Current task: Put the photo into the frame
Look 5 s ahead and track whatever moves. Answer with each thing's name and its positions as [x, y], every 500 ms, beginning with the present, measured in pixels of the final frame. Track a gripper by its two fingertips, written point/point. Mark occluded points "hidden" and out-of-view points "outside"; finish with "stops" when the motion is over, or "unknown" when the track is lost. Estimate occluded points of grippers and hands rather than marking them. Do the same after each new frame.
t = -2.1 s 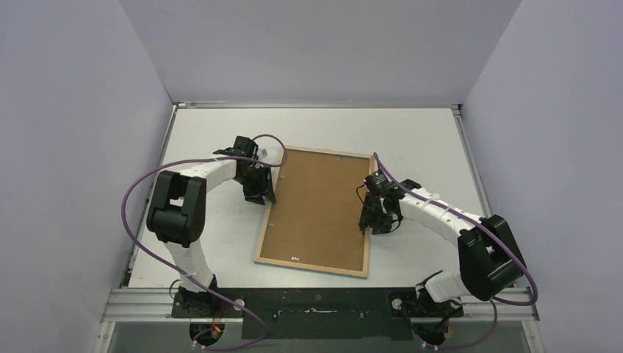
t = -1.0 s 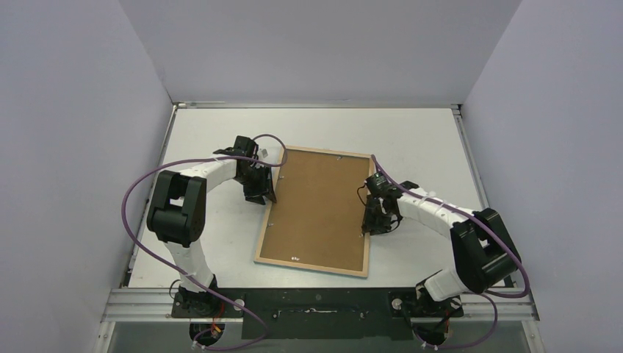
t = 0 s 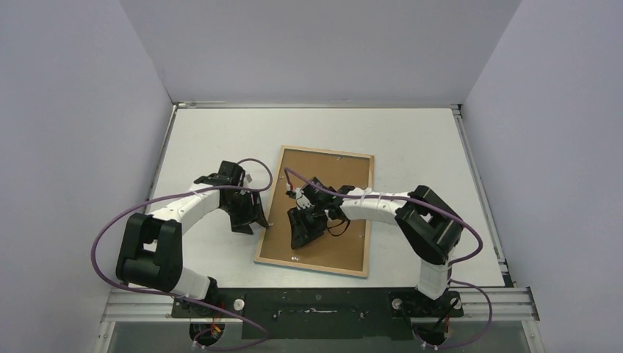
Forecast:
blue picture frame with brown backing and balloon photo: [319, 209] [319, 209] [319, 209] [320, 210] [321, 211] [321, 211] [321, 211] [323, 206] [330, 197] stops
robot's left gripper: [253, 232]/[267, 226] [259, 237]/[269, 233] [260, 237]/[269, 233] [260, 236]/[270, 232] [261, 235]/[270, 232] [258, 209]/[272, 204] [262, 203]/[277, 197] [272, 197]/[280, 194] [271, 193]/[281, 189] [232, 187]/[244, 180] [225, 200]/[237, 191]
robot's right gripper: [292, 247]/[299, 244] [290, 259]/[296, 256] [288, 262]/[293, 259] [291, 266]/[296, 263] [292, 264]/[300, 260] [324, 200]/[342, 199] [360, 195]/[385, 202] [354, 194]/[371, 199] [359, 168]/[383, 172] [283, 174]/[306, 173] [274, 198]/[288, 196]

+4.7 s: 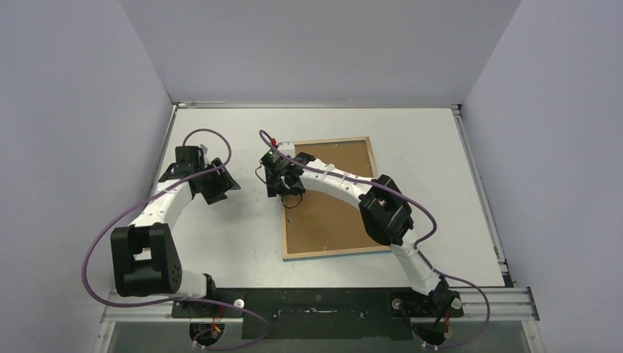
blue picture frame with brown backing and balloon photo: [331, 196] [331, 196] [331, 196] [330, 194] [325, 181] [324, 176] [322, 172] [315, 160] [319, 158] [329, 164] [337, 170]
robot's left gripper: [227, 195]/[239, 187] [225, 204]/[237, 194] [221, 211]/[241, 194] [230, 211]/[248, 197] [259, 203]/[272, 193] [275, 202]/[282, 194] [278, 191]/[281, 189] [269, 160]/[273, 159] [281, 146]/[287, 149] [303, 146]/[309, 152] [311, 153]/[316, 161]
robot's right gripper: [275, 193]/[293, 191] [273, 201]/[284, 198] [279, 203]/[286, 201] [279, 200]/[284, 200] [275, 175]/[280, 175] [274, 165]/[279, 167] [275, 152]/[289, 157] [299, 123]/[319, 132] [312, 100]/[332, 117] [339, 103]/[357, 122] [348, 125]/[368, 145]

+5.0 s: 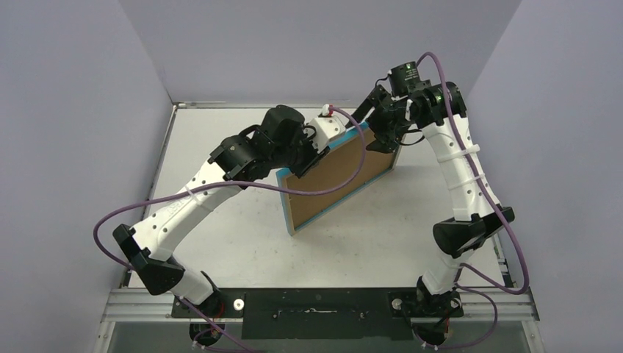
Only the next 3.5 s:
blue picture frame with brown backing and balloon photo: [338, 171] [343, 179] [339, 176] [322, 176] [313, 179] [313, 183] [313, 186] [313, 188]
robot's left gripper: [313, 155]/[318, 162] [319, 170]/[323, 178] [323, 167]/[335, 193] [288, 144]/[308, 151] [252, 177]/[272, 172] [250, 192]/[268, 185] [249, 189]/[267, 183] [233, 175]/[260, 166]
robot's right gripper: [347, 127]/[367, 147] [358, 148]/[367, 158] [370, 158]/[376, 164] [352, 159]/[356, 163] [348, 166]/[352, 169] [350, 178]/[357, 181] [359, 171]/[373, 177] [392, 161]/[421, 171]

